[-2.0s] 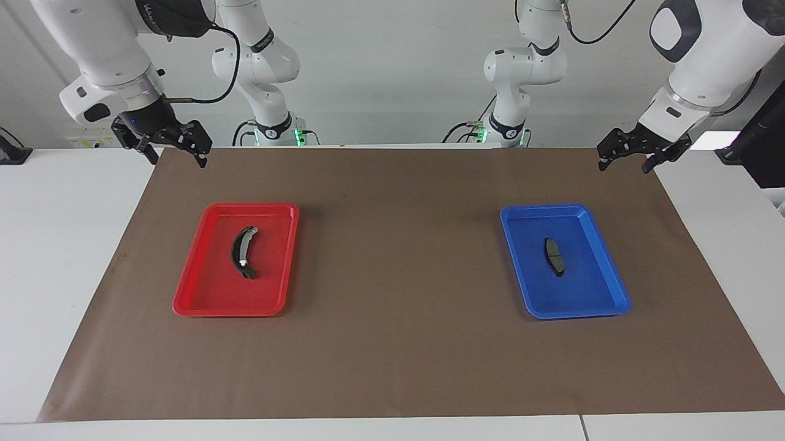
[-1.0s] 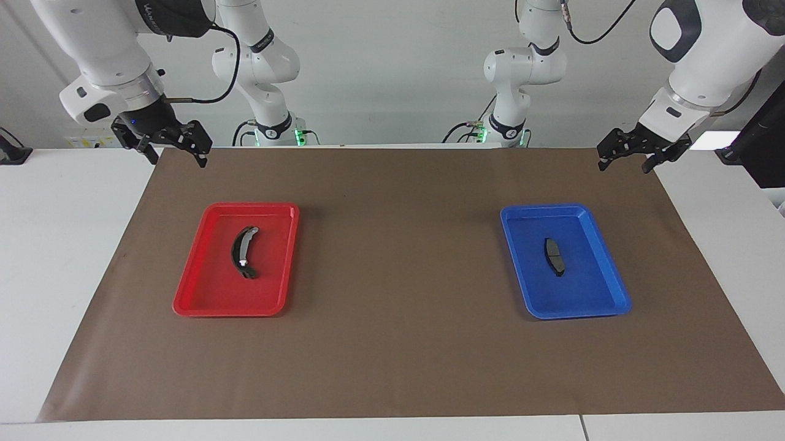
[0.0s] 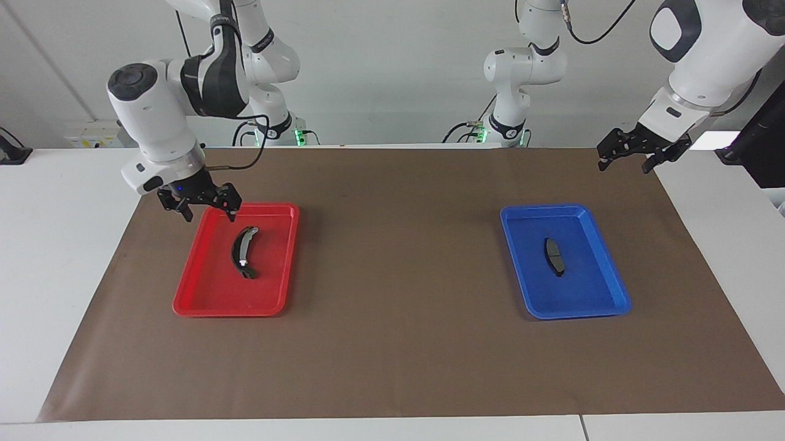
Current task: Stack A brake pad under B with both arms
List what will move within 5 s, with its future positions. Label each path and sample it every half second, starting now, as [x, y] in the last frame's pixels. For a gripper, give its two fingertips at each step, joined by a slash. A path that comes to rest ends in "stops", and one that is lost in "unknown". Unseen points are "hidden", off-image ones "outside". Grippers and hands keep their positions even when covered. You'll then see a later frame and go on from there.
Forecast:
curved brake shoe: [244, 251] [244, 251] [244, 251] [244, 251] [240, 252] [230, 247] [229, 234] [242, 229] [275, 240] [330, 248] [388, 261]
small dark brake pad: [554, 256] [554, 256] [554, 256] [554, 256] [555, 255] [539, 252] [476, 255] [406, 261] stops
robot's left gripper: [606, 166]/[648, 167] [606, 165]/[648, 167] [595, 194]/[635, 195] [557, 233]/[592, 235] [544, 255]/[566, 256] [544, 247]/[558, 248] [458, 244]/[472, 245] [399, 257]/[412, 257] [405, 255]/[438, 254] [503, 225]/[539, 225] [587, 186]/[627, 188]
robot's right gripper: [192, 219]/[232, 220] [212, 245]/[248, 243] [221, 254]/[255, 249] [225, 255]/[253, 252] [232, 256]/[247, 255] [223, 251]/[239, 251] [208, 227]/[225, 226] [230, 228]/[247, 228] [262, 238]/[280, 238] [320, 246]/[337, 246] [374, 263]/[390, 262]

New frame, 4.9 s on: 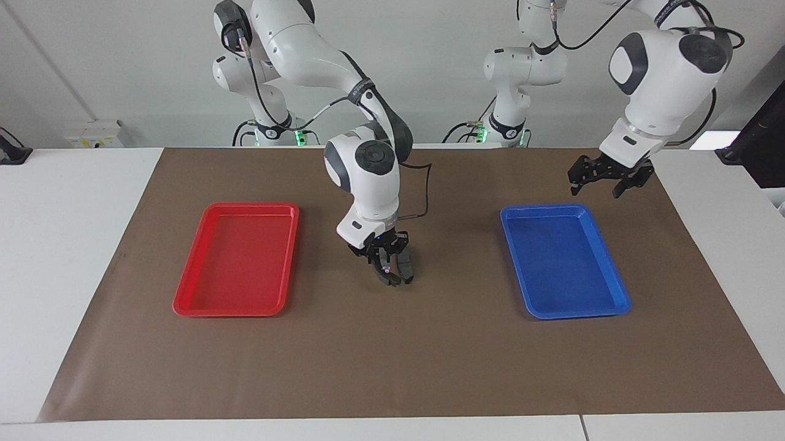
curved brake shoe: [385, 261] [401, 262] stops
robot's left gripper: [576, 192]/[615, 194] [606, 170]/[648, 172] stops
robot's right gripper: [369, 261]/[385, 260] [385, 265]/[401, 263] [389, 265]/[404, 263] [388, 267]/[403, 265] [384, 263]/[416, 259] [315, 254]/[354, 257] [219, 231]/[260, 239] [164, 180]/[207, 187] [153, 159]/[195, 165] stops

